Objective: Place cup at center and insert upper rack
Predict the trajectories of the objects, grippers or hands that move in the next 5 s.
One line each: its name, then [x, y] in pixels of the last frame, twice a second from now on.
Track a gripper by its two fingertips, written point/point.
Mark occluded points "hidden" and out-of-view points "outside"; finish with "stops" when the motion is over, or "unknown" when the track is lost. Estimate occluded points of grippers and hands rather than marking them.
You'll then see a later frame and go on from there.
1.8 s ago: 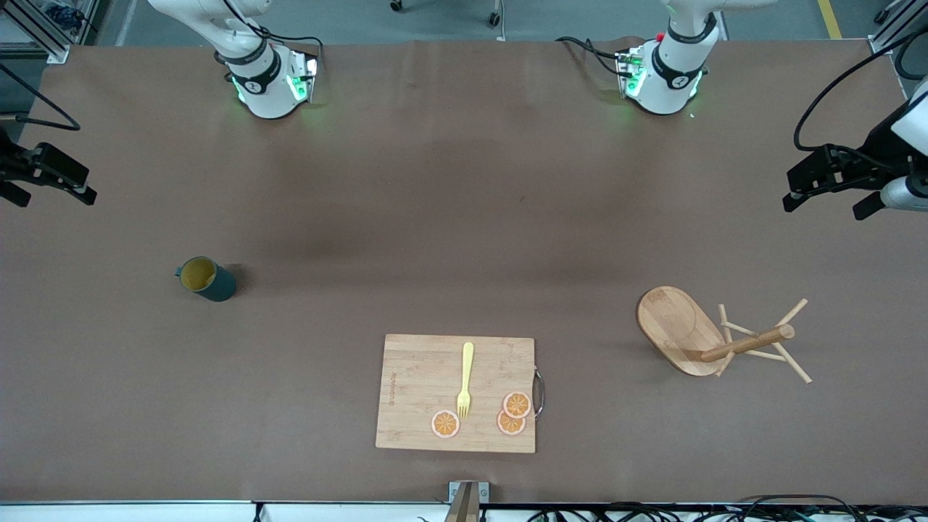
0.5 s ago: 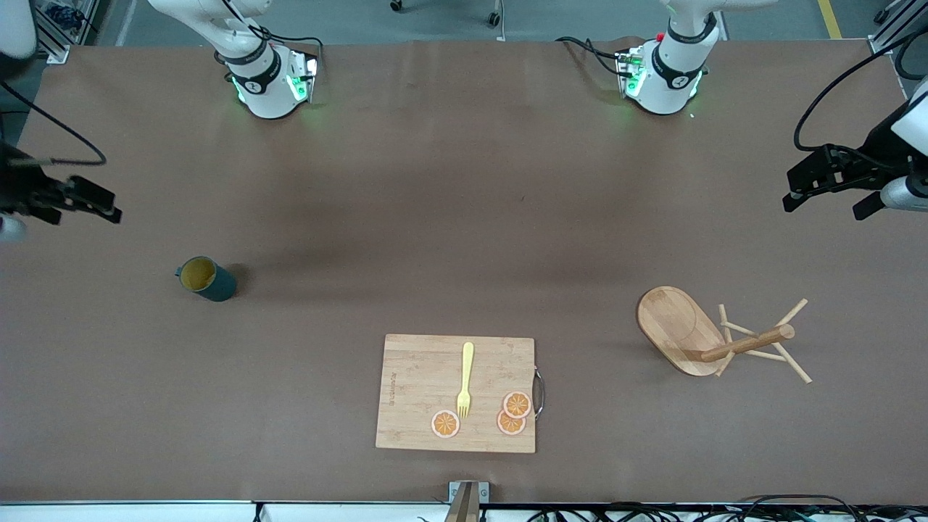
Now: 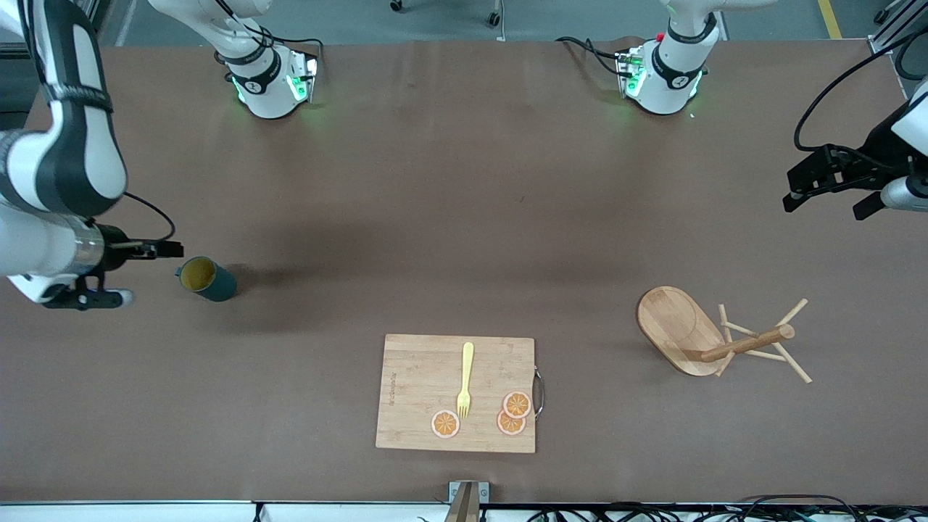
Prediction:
dark teal mug: [206, 278] [206, 278] [206, 278] [206, 279] [213, 280] [254, 282] hidden hidden hidden [494, 225] [494, 225]
robot's right gripper: [131, 251]/[177, 251] [172, 270]/[212, 270] [190, 275]/[226, 274] [205, 276]/[219, 276] [216, 276]/[217, 276] [252, 274]/[254, 274] [338, 257]/[340, 257] [444, 226]/[446, 226] [501, 217]/[503, 217] [507, 220]/[510, 220] [505, 216]/[528, 218]

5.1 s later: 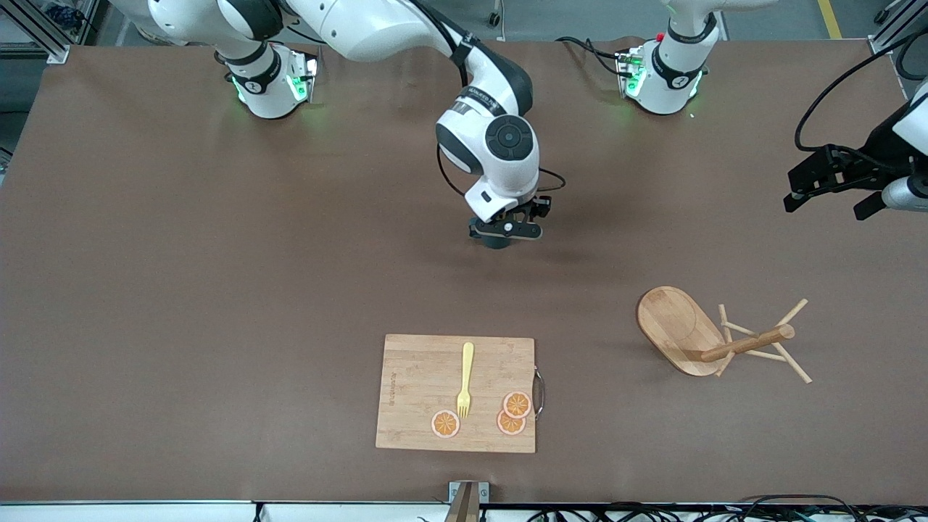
robot's left gripper: [788, 207]/[853, 214] [788, 208]/[853, 215] [718, 198]/[778, 202] [544, 144]/[602, 140] [451, 130]/[501, 117] [425, 170]/[465, 153] [426, 199]/[462, 185] [427, 206]/[462, 193] [430, 212]/[465, 200] [433, 211]/[468, 202] [441, 222]/[476, 213]
robot's right gripper: [502, 214]/[530, 217] [405, 241]/[453, 253] [197, 279]/[250, 287] [49, 283]/[106, 284] [17, 238]/[79, 239] [30, 210]/[90, 211] [36, 201]/[96, 202] stops

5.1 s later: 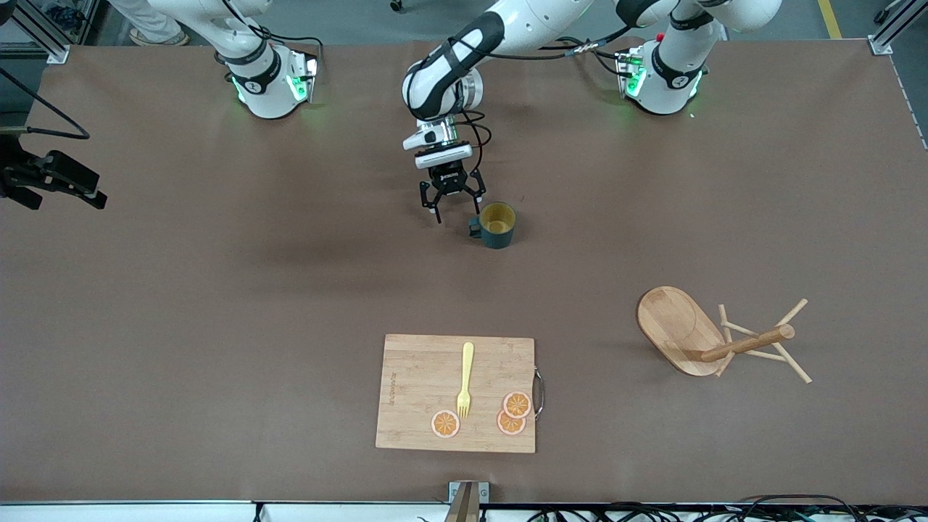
dark teal mug: [494, 225] [494, 225] [494, 225] [492, 229] [487, 232] [479, 235] [476, 231] [489, 221] [506, 239] [525, 254] [562, 256]
robot's left gripper: [442, 223]/[477, 214] [437, 229]/[473, 223] [441, 237]/[476, 232] [448, 243]/[472, 239] [453, 244]/[467, 242] [455, 248]/[459, 247] [449, 244]/[451, 244] [457, 234]/[459, 233] [469, 262]/[470, 260] [499, 278]/[499, 276] [543, 288]/[544, 285]

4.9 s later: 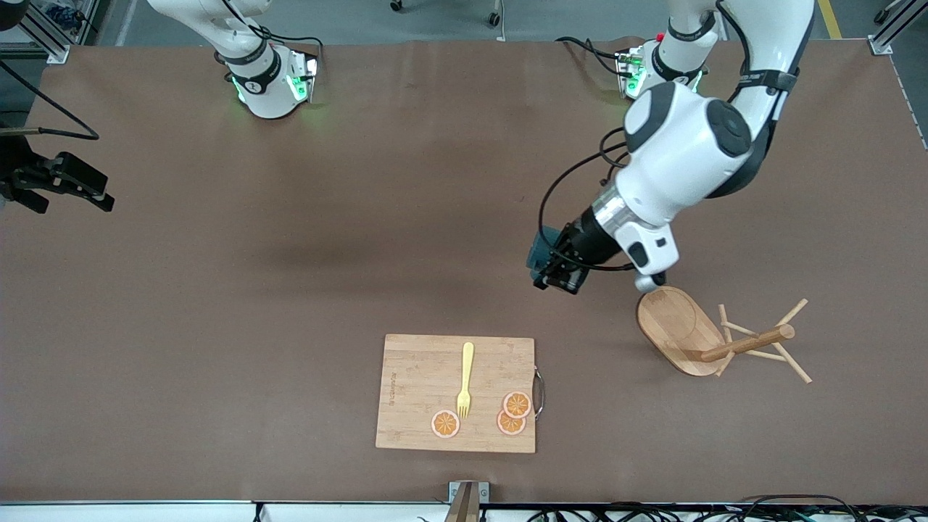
dark teal mug: [555, 254] [611, 271] [652, 288] [679, 302] [702, 316] [714, 324] [721, 332] stops
robot's left gripper: [537, 286]/[538, 283] [604, 308]/[603, 306] [650, 327]/[649, 324] [681, 341]/[680, 339] [705, 354]/[704, 351] [721, 363]/[719, 360] [729, 365]/[728, 362] [761, 387]/[743, 355] [811, 366]/[785, 318] [828, 284]/[835, 251] [825, 237]/[867, 223]

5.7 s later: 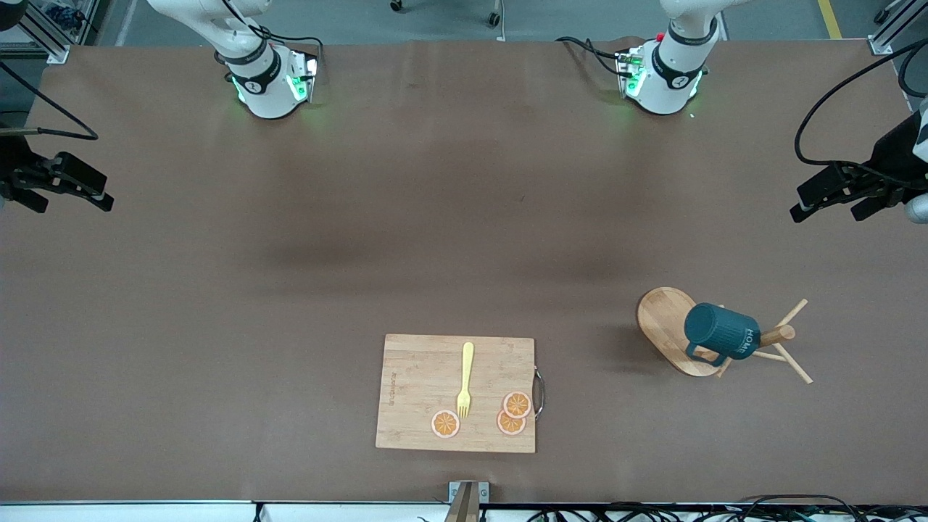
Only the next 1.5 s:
robot's left gripper: [795, 217]/[851, 216] [754, 212]/[814, 215] [765, 214]/[825, 215] [767, 213]/[828, 215]

